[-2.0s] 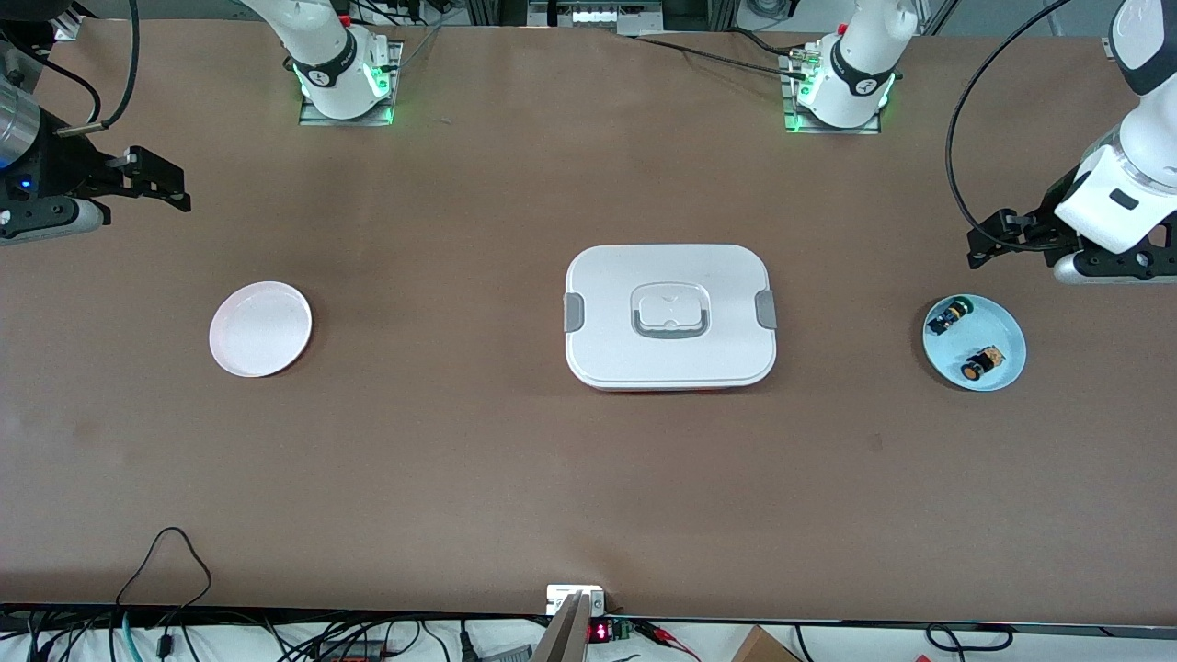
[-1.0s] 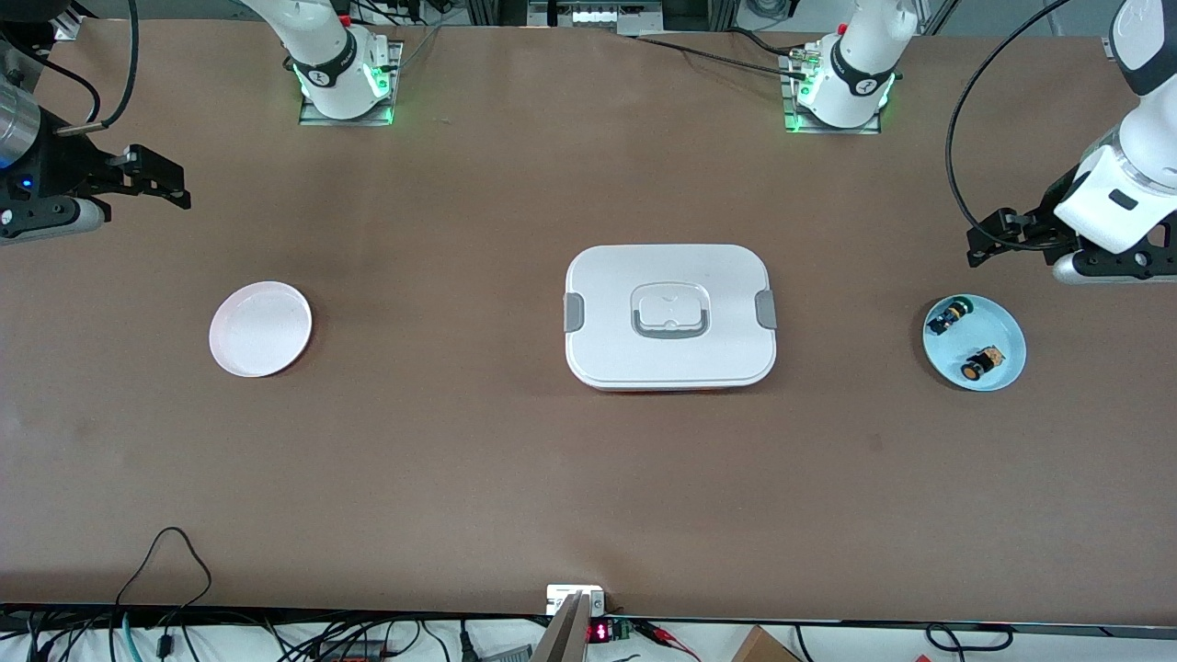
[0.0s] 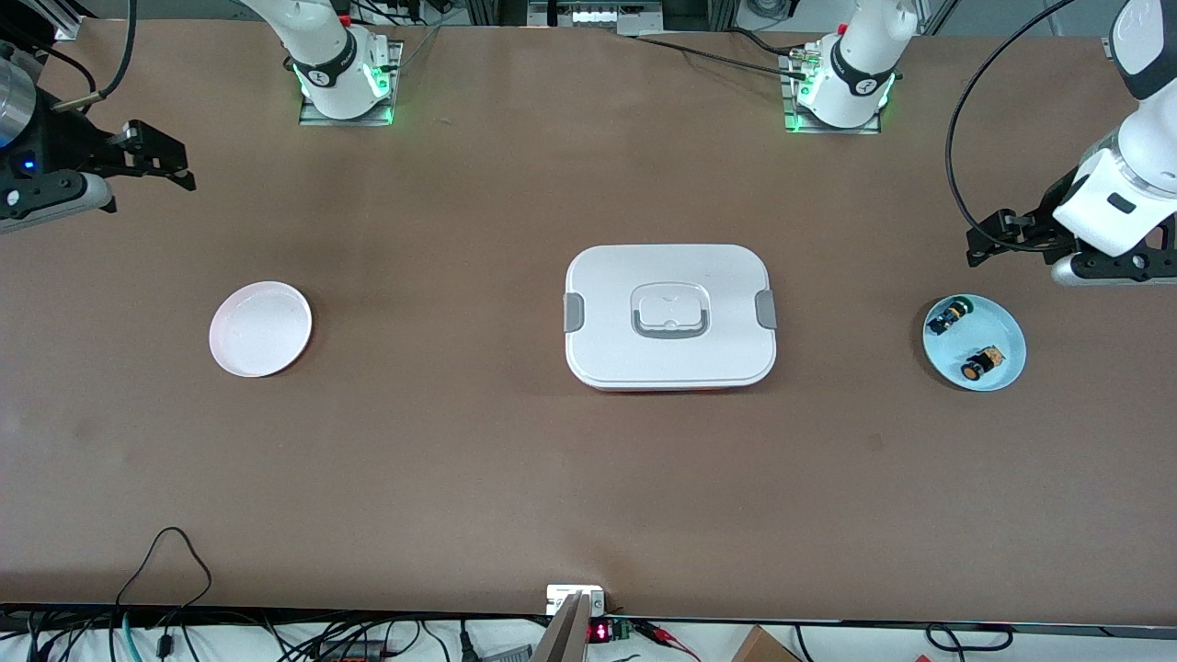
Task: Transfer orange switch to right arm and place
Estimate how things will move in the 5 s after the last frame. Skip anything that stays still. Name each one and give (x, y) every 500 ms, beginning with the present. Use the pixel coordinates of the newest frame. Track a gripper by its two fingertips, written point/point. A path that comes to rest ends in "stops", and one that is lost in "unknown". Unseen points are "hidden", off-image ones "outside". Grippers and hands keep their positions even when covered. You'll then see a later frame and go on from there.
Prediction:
orange and black switch: (982, 362) (982, 362) (982, 362) (982, 362) (982, 362) (982, 362) (982, 362) (982, 362) (982, 362) (982, 362) (939, 340)
robot's left gripper: (971, 261)/(1041, 259) (970, 262)/(1040, 261) (966, 279)/(1035, 277) (978, 311)/(1043, 305) (1000, 350)/(1051, 327) (994, 369)/(1037, 343) (971, 371)/(1010, 347) (967, 374)/(1005, 350) (964, 375)/(1001, 351) (966, 373)/(994, 354) (954, 363)/(987, 346)
robot's right gripper: (118, 205)/(191, 185) (145, 204)/(215, 180) (147, 204)/(217, 179) (140, 204)/(211, 180) (112, 200)/(190, 178) (127, 230)/(201, 210) (109, 243)/(184, 224) stops

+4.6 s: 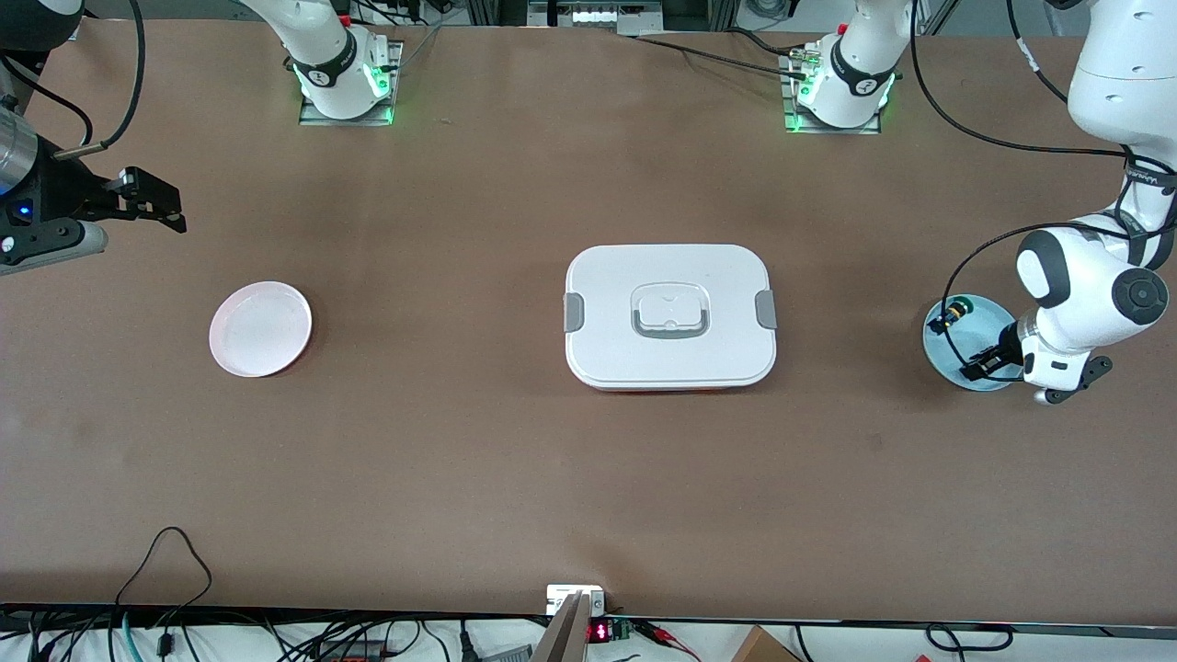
orange and black switch: (982, 362) (932, 337) (883, 312) (817, 295) (730, 289) (643, 283) (605, 277) (590, 271) (579, 267) stops
robot's left gripper: (966, 373)/(994, 355) (950, 357)/(984, 341) (897, 317)/(940, 309) (801, 285)/(843, 291) (742, 257)/(766, 287) (623, 263)/(643, 310) (578, 254)/(589, 308) (566, 245)/(574, 299) stops
robot's right gripper: (103, 244)/(179, 227) (104, 244)/(179, 227) (104, 244)/(179, 227) (104, 244)/(179, 227) (112, 252)/(186, 235) (128, 262)/(200, 243) (294, 276)/(331, 250) (397, 303)/(390, 290) (521, 313)/(511, 316) (596, 290)/(591, 299) (593, 286)/(586, 297)

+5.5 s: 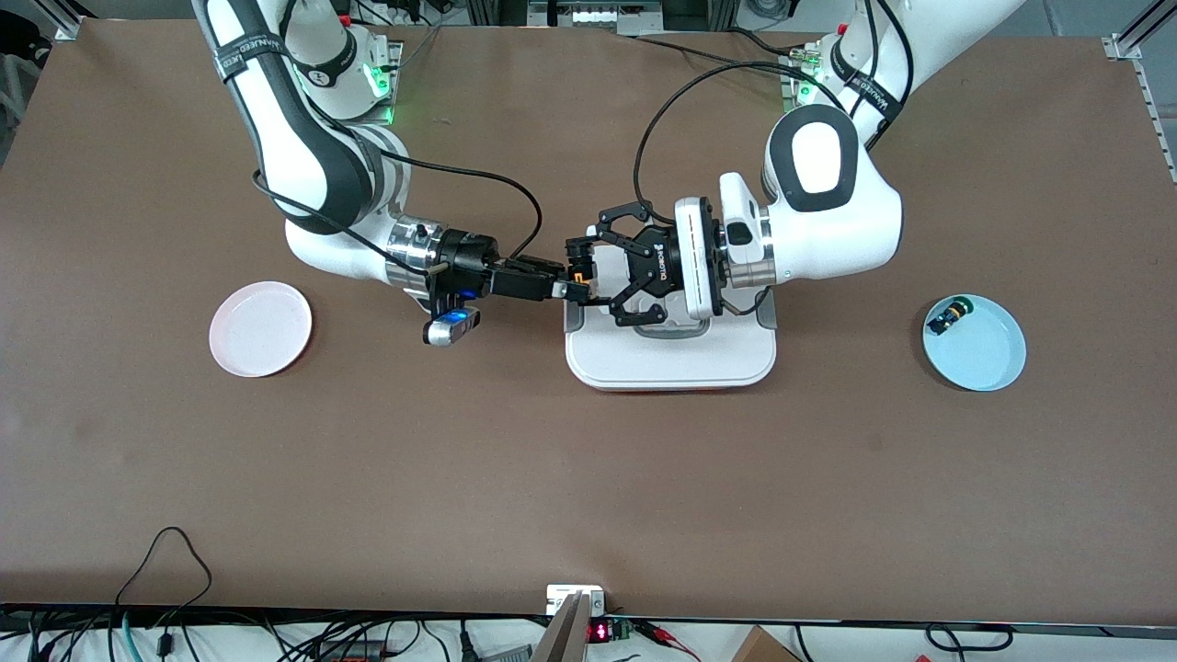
orange and black switch: (579, 267) (579, 267) (578, 263) (567, 262) (520, 266) (458, 269) (429, 271) (422, 271) (416, 272) (375, 288) (301, 328)
robot's left gripper: (568, 247)/(576, 301) (568, 247)/(576, 301) (566, 244)/(574, 298) (572, 237)/(583, 308) (608, 236)/(613, 307) (696, 223)/(690, 295) (804, 203)/(802, 265) (864, 209)/(896, 253) (918, 231)/(983, 260) (944, 253)/(1021, 271) (940, 296)/(1019, 306)
robot's right gripper: (595, 285)/(590, 293) (595, 284)/(592, 291) (594, 281)/(591, 287) (590, 279)/(586, 284) (545, 287)/(540, 290) (472, 288)/(471, 287) (432, 291)/(436, 288) (430, 291)/(435, 289) (430, 291)/(435, 289) (387, 306)/(399, 302) (297, 346)/(319, 341)

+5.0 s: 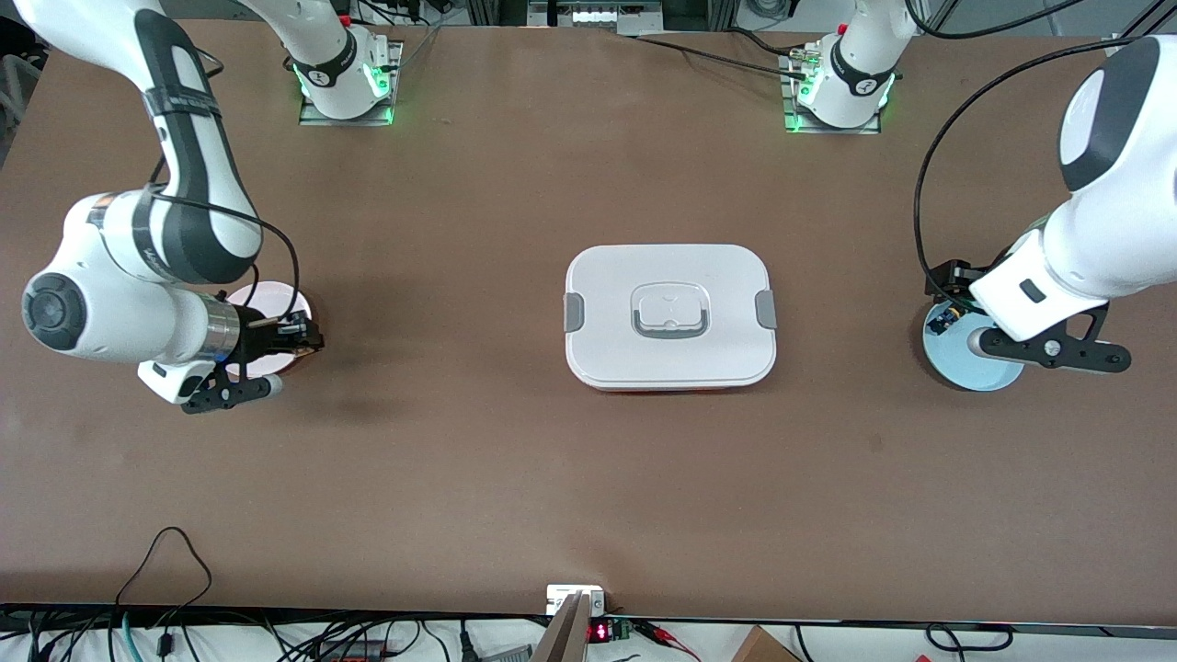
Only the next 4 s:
orange and black switch: (298, 329) (249, 336) (238, 314) (269, 315) (270, 322) stops
robot's left gripper: (939, 296)/(1017, 306) (975, 289)/(1052, 291) (986, 281)/(1063, 280) (989, 276)/(1064, 274) (976, 276)/(1050, 275) stops
robot's right gripper: (295, 347)/(317, 342) (238, 351)/(262, 347) (228, 330)/(251, 326) (256, 331)/(277, 328) (257, 335)/(277, 332) (212, 339)/(264, 333) (151, 277)/(214, 269) (97, 229)/(169, 219) (115, 236)/(185, 225)

